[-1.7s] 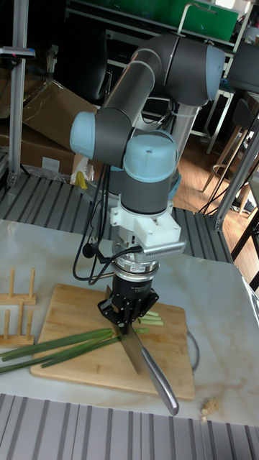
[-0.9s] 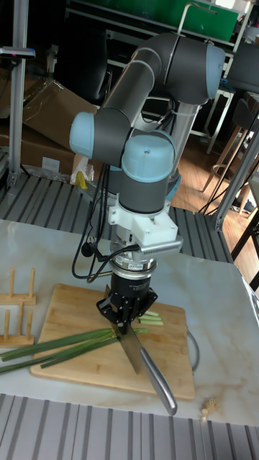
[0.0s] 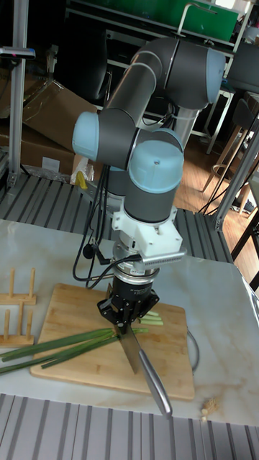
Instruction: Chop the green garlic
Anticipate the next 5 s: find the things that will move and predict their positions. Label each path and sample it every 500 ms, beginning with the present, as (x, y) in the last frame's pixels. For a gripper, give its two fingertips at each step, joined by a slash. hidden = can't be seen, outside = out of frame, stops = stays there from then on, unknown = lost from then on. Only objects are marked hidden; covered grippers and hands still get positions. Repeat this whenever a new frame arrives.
steel cleaver: (135, 351) (134, 348) (133, 345) (134, 340) (136, 335) (137, 337) (138, 340) (140, 338) (140, 337) (137, 338) (136, 338)
dark green garlic leaf: (81, 351) (81, 350) (81, 349) (83, 346) (85, 343) stops
short green garlic segment: (135, 331) (134, 330) (133, 328) (135, 327) (137, 327) (137, 327) (137, 327) (137, 327) (137, 327) stops
black robot gripper: (122, 333)/(125, 332) (121, 330)/(124, 329) (120, 327)/(124, 327) (122, 321)/(125, 321) (124, 315)/(127, 315) (125, 318)/(128, 318) stops

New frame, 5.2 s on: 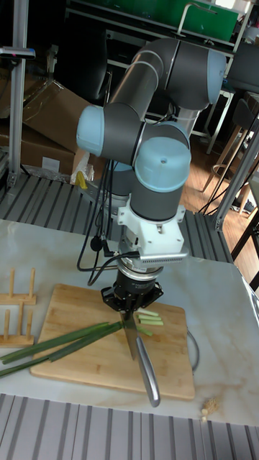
steel cleaver: (136, 338) (133, 337) (131, 336) (128, 335) (129, 338) (129, 339) (128, 340) (127, 342) (128, 341) (129, 339) (132, 339)
black robot gripper: (125, 320)/(129, 319) (125, 318)/(128, 318) (124, 316)/(127, 316) (123, 315)/(126, 315) (124, 318)/(127, 318) (125, 320)/(128, 320) (124, 322)/(127, 322) (124, 323)/(127, 324) (124, 323)/(128, 323) (125, 322)/(128, 322) (127, 322)/(131, 322)

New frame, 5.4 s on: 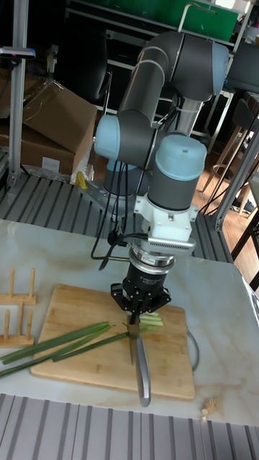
steel cleaver: (137, 341) (137, 342) (137, 343) (137, 342) (137, 341) (143, 342) (150, 344) (154, 343) (157, 341) (162, 333) (166, 325)
dark green garlic leaf: (91, 347) (91, 347) (87, 348) (81, 350) (75, 352) stops
short green garlic segment: (144, 329) (144, 329) (144, 329) (143, 329) (142, 329) (147, 329) (151, 329) (154, 330) stops
black robot gripper: (131, 324)/(134, 324) (131, 325)/(134, 325) (130, 325)/(133, 325) (128, 324)/(132, 324) (127, 324)/(130, 324) (134, 325)/(137, 324) (140, 326)/(144, 325) (143, 325)/(146, 325) (146, 323)/(149, 322) (149, 315)/(152, 314) (152, 307)/(155, 306)

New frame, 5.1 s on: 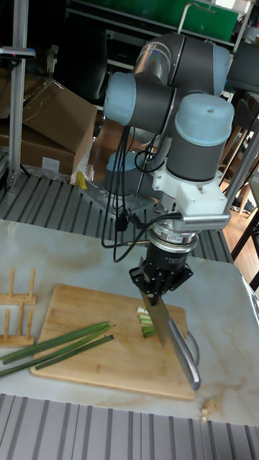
steel cleaver: (167, 323) (158, 325) (146, 327) (135, 329) (134, 329) (135, 329) (137, 329) (133, 332) (121, 337) (108, 342) (105, 350)
black robot gripper: (153, 305)/(156, 304) (143, 308)/(146, 306) (131, 311)/(134, 309) (119, 314)/(122, 312) (118, 314)/(121, 312) (119, 313)/(122, 311) (122, 313)/(125, 311) (119, 315)/(122, 313) (106, 319)/(110, 318) (94, 323)/(98, 322) (90, 331)/(94, 330)

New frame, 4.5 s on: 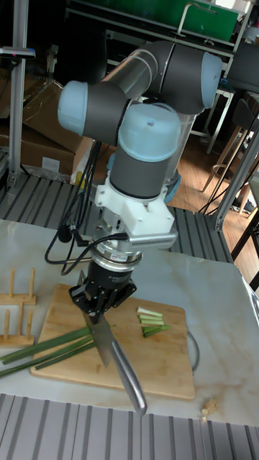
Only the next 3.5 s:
steel cleaver: (108, 342) (105, 350) (103, 355) (104, 356) (105, 358) (105, 359) (106, 361) (105, 362)
black robot gripper: (94, 323)/(98, 322) (90, 331)/(94, 330) (87, 337)/(91, 336) (89, 338)/(92, 337) (89, 340)/(93, 339) (90, 342)/(93, 340) (90, 343)/(93, 342) (90, 344)/(93, 343)

